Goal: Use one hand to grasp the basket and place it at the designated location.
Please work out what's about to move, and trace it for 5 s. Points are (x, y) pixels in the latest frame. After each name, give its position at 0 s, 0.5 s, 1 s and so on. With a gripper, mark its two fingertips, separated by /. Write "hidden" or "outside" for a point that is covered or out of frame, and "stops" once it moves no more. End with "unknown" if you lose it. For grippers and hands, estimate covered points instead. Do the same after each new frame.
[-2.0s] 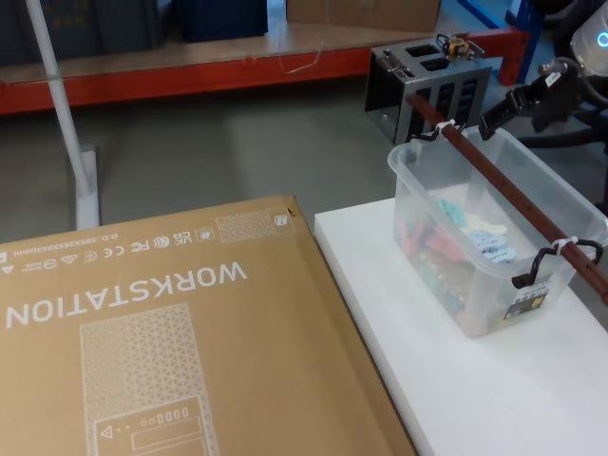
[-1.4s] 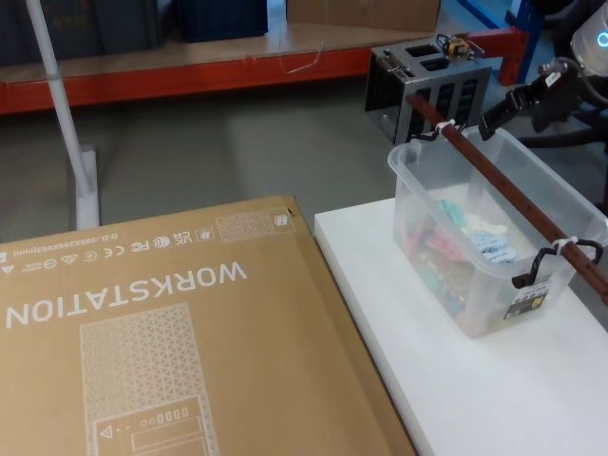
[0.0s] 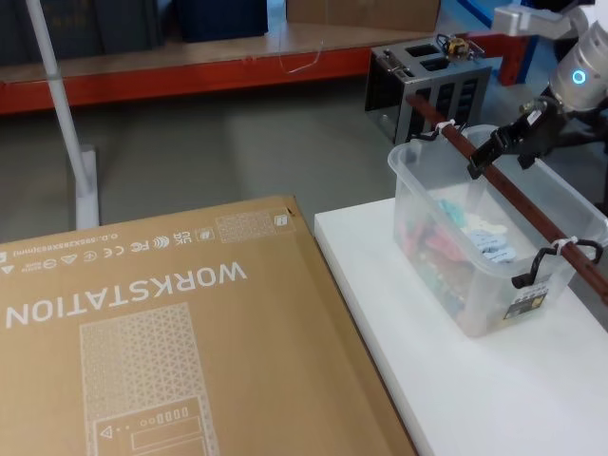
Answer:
clear plastic basket with wooden handle: (490, 226) (490, 226) (490, 226) (490, 223) (489, 219) (488, 215) (484, 194) (469, 165) (438, 152) (393, 164) (354, 184)
robot's right gripper: (514, 196)/(487, 147) (511, 206)/(483, 158) (510, 207)/(485, 164) (504, 192)/(493, 172) (503, 185)/(497, 173) (499, 174)/(493, 162) (497, 154)/(489, 141) (480, 120)/(472, 106) (446, 108)/(436, 95) (398, 120)/(386, 108) (362, 143)/(348, 133)

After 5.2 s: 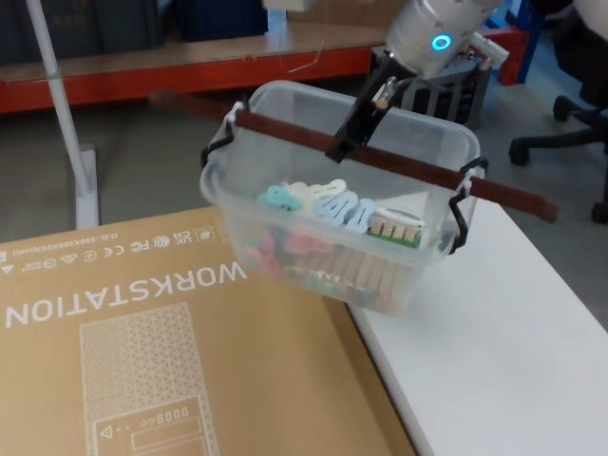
clear plastic basket with wooden handle: (340, 195) (301, 218) (275, 239) (263, 271) (258, 299) (252, 323) (243, 349) (242, 360) stops
robot's right gripper: (349, 155)/(334, 146) (312, 182)/(296, 174) (286, 206)/(268, 200) (268, 234)/(249, 232) (263, 271)/(244, 270) (256, 293)/(238, 292) (251, 318)/(234, 317) (250, 333)/(232, 333) (252, 341)/(234, 341) (253, 343)/(236, 344) (256, 341)/(226, 342)

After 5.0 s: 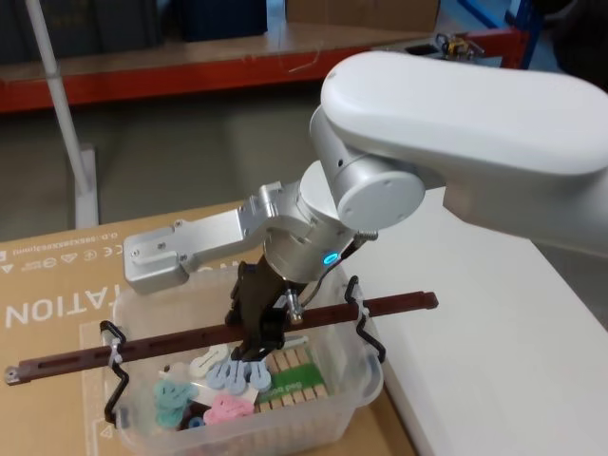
robot's right gripper: (256, 341)/(226, 342) (269, 331)/(207, 330) (272, 308)/(202, 302) (274, 276)/(204, 262) (277, 259)/(207, 240) (277, 259)/(207, 239) (276, 266)/(206, 249) (276, 296)/(206, 287) (281, 312)/(212, 309) (286, 325)/(218, 327) (283, 328)/(220, 330)

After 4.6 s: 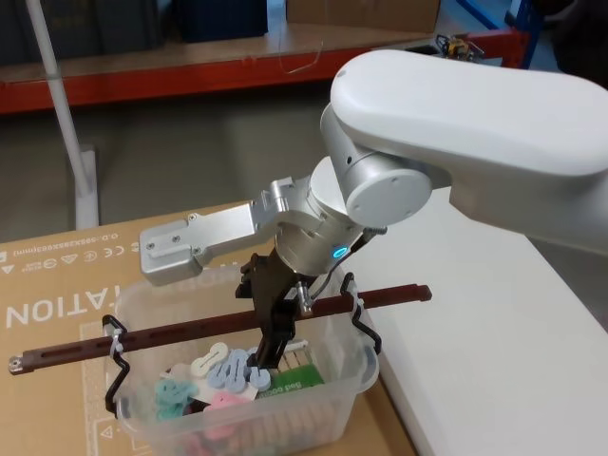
clear plastic basket with wooden handle: (244, 356) (244, 356) (244, 356) (242, 355) (236, 327) (252, 277) (285, 230) (327, 190) (376, 166) (427, 162) (452, 177)
robot's right gripper: (287, 327)/(219, 329) (280, 328)/(222, 329) (263, 326)/(236, 326) (257, 324)/(241, 324) (249, 294)/(232, 292) (262, 242)/(245, 237) (298, 192)/(283, 183) (339, 143)/(326, 131) (388, 112)/(377, 100) (441, 109)/(432, 96) (480, 116)/(473, 103)

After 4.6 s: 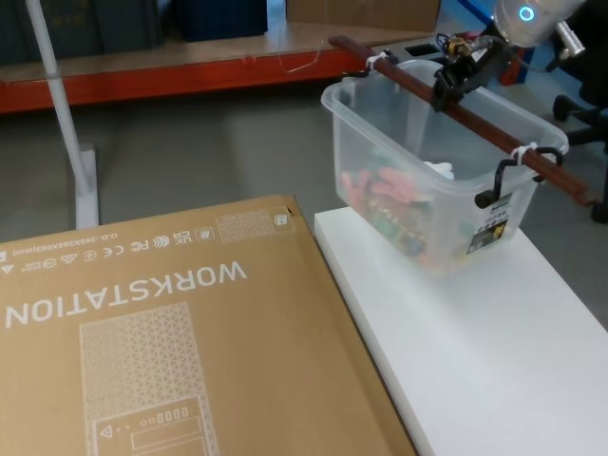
clear plastic basket with wooden handle: (438, 162) (456, 180) (474, 198) (489, 217) (488, 226) stops
robot's right gripper: (450, 109)/(441, 96) (487, 119)/(480, 106) (505, 148)/(499, 134) (503, 165)/(498, 152) (502, 185)/(496, 172) (502, 192)/(496, 179) (503, 191)/(497, 178) (503, 188)/(496, 174) (507, 189)/(490, 152) (515, 170)/(493, 116) (515, 138)/(496, 82)

